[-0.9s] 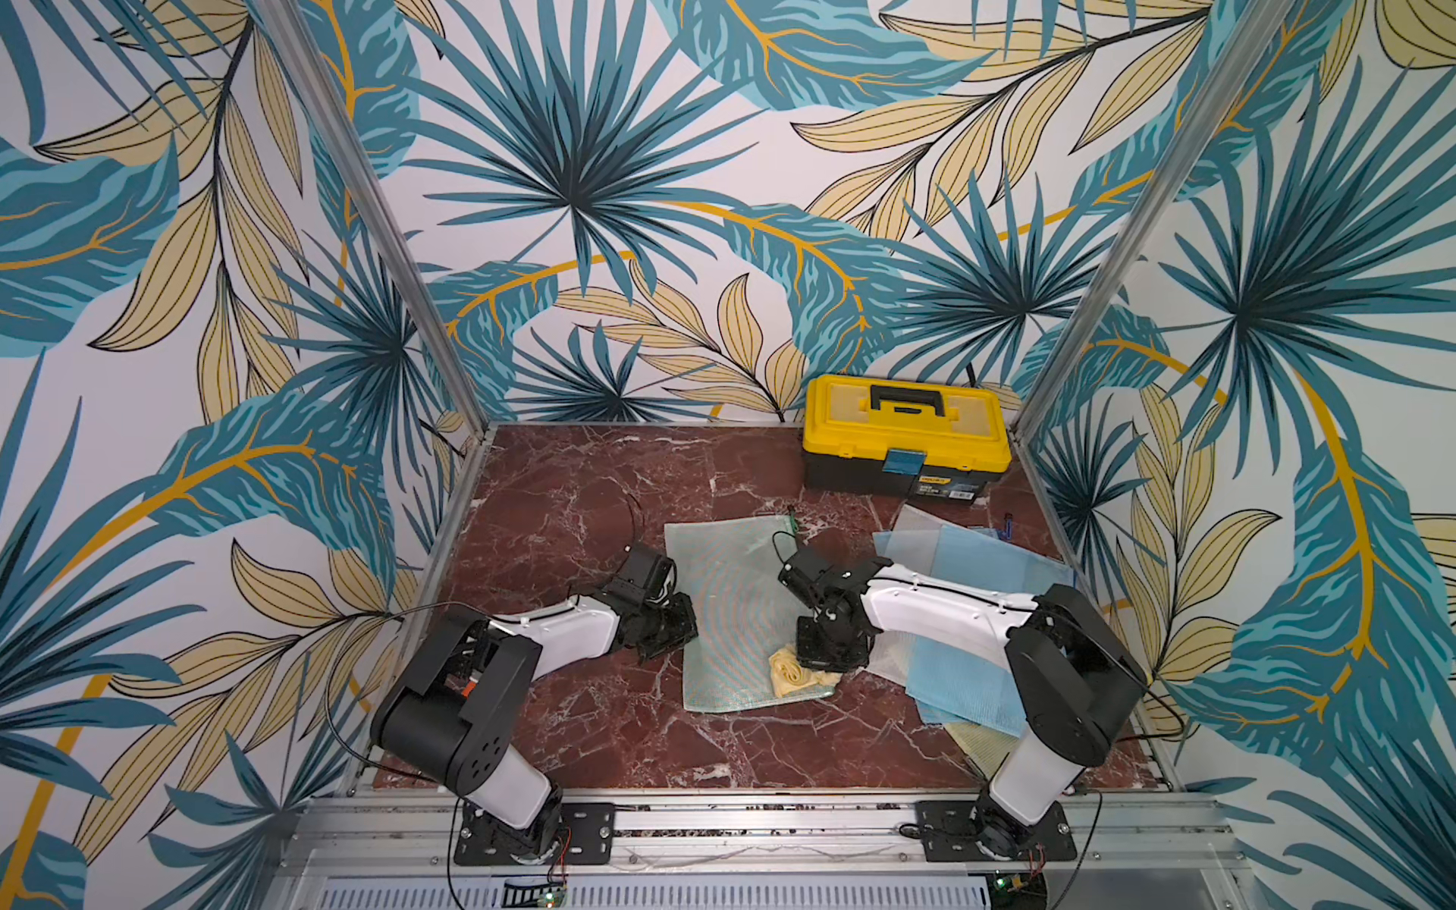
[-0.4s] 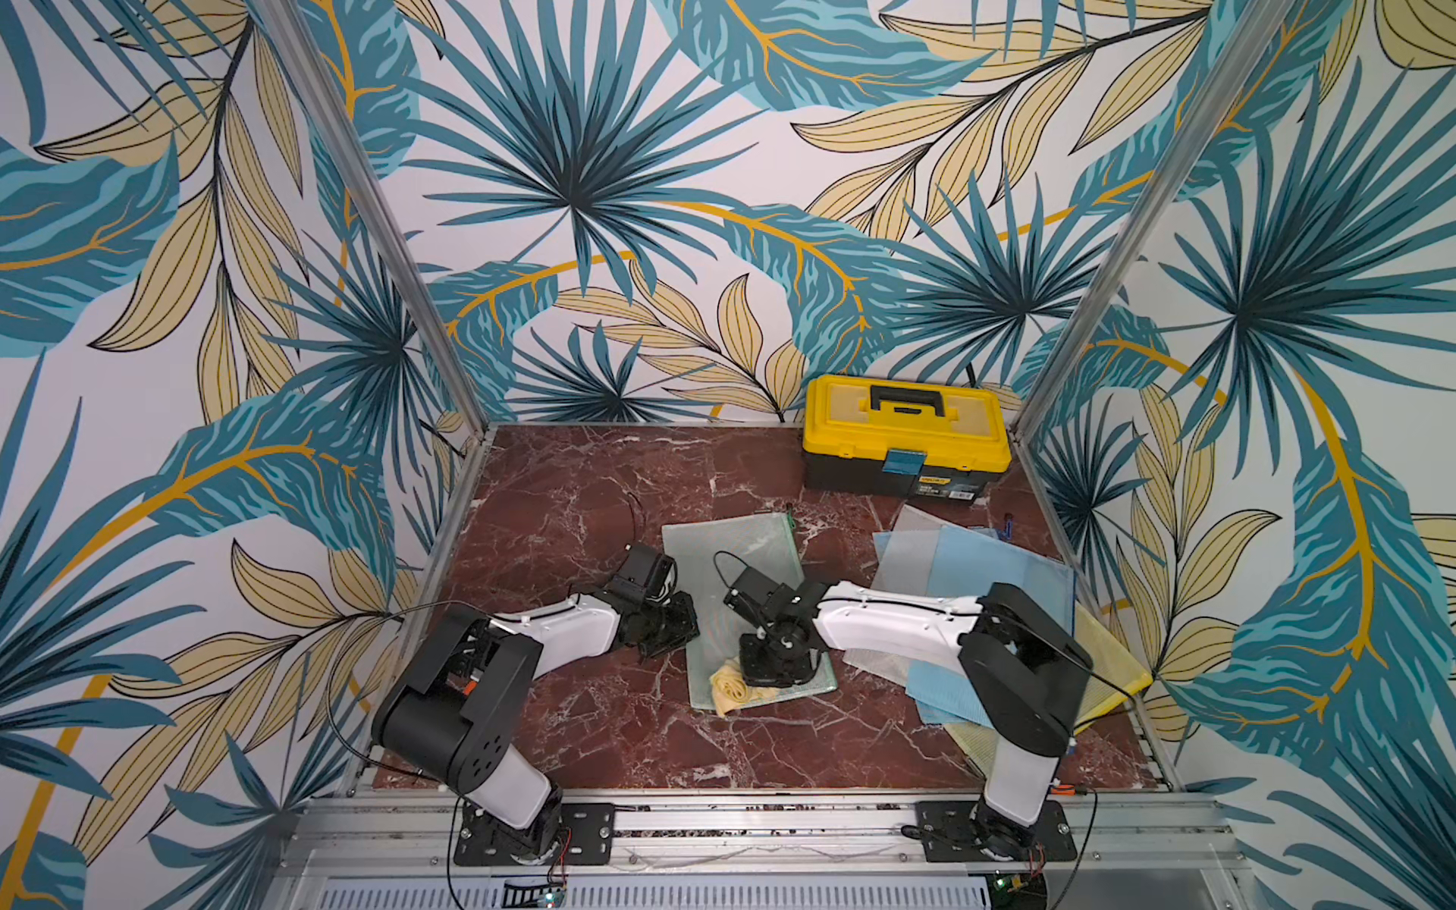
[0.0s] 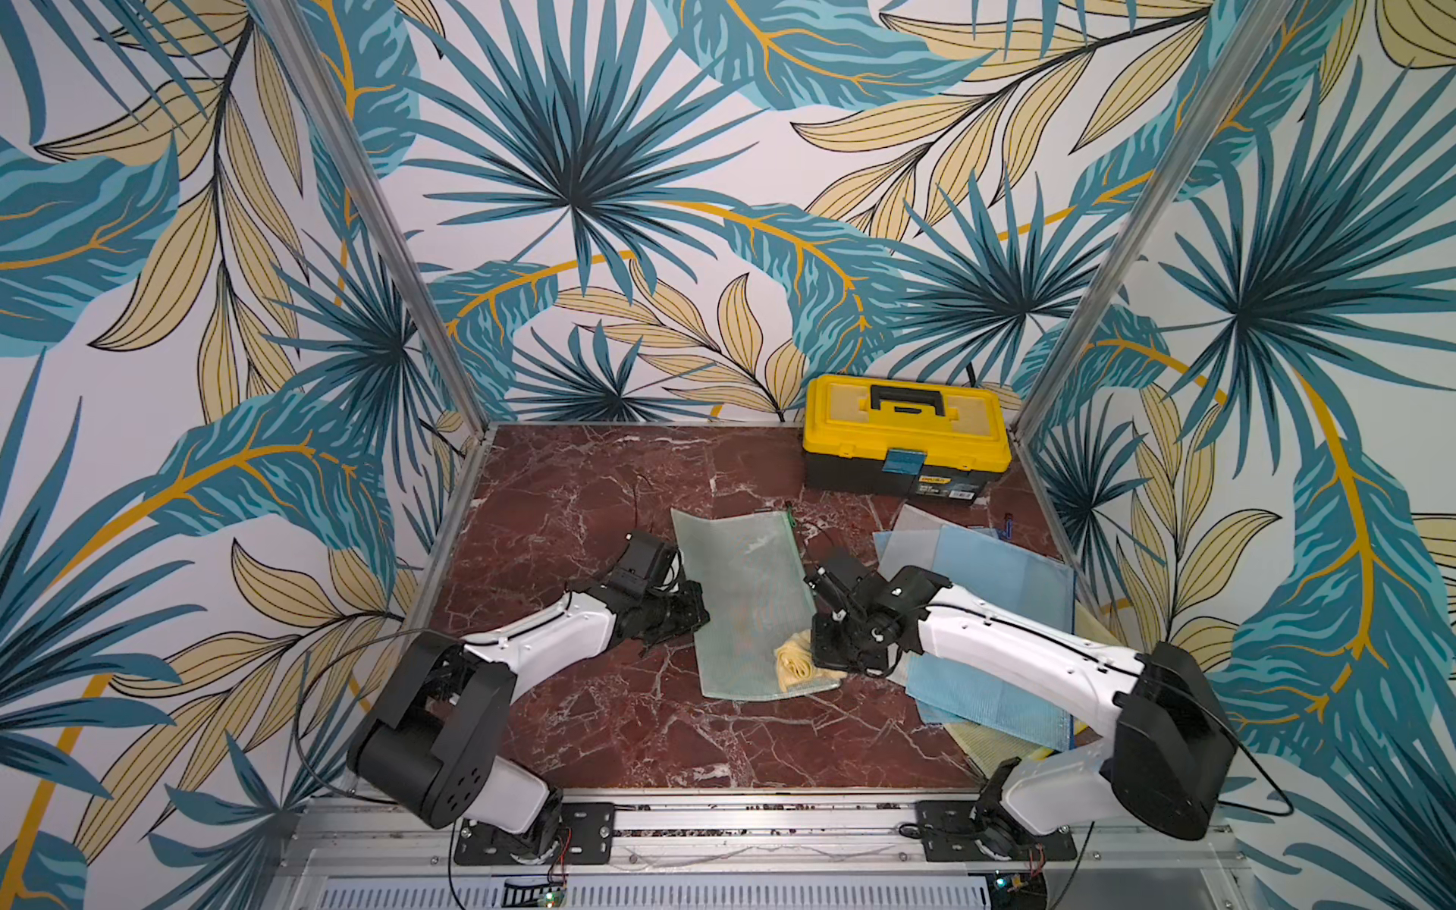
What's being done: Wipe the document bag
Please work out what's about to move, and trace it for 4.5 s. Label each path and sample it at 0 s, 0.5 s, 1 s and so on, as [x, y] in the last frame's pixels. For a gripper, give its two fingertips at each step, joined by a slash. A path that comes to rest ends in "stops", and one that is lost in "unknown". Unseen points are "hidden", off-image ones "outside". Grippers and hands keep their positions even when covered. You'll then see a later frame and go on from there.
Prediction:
translucent green mesh document bag: [753, 605] [828, 594] [937, 610] [914, 624] [903, 630] stops
pale yellow cloth: [805, 662] [965, 560] [1022, 585] [914, 589] [806, 582] [759, 570] stops
robot's left gripper: [708, 618]/[709, 617] [817, 547]/[817, 547] [922, 581]/[923, 581] [804, 577]/[854, 584] [619, 592]/[673, 573] [607, 615]/[660, 594] [579, 552]/[642, 540] [530, 555]/[592, 549] [537, 555]/[596, 552] [534, 545]/[591, 541]
robot's right gripper: [822, 658]/[828, 659] [977, 567]/[983, 570] [1034, 591]/[1040, 595] [967, 597]/[975, 600] [782, 556]/[788, 556] [753, 562]/[789, 562] [779, 515]/[835, 517] [930, 526]/[997, 541] [943, 544]/[1004, 560] [931, 542]/[989, 553]

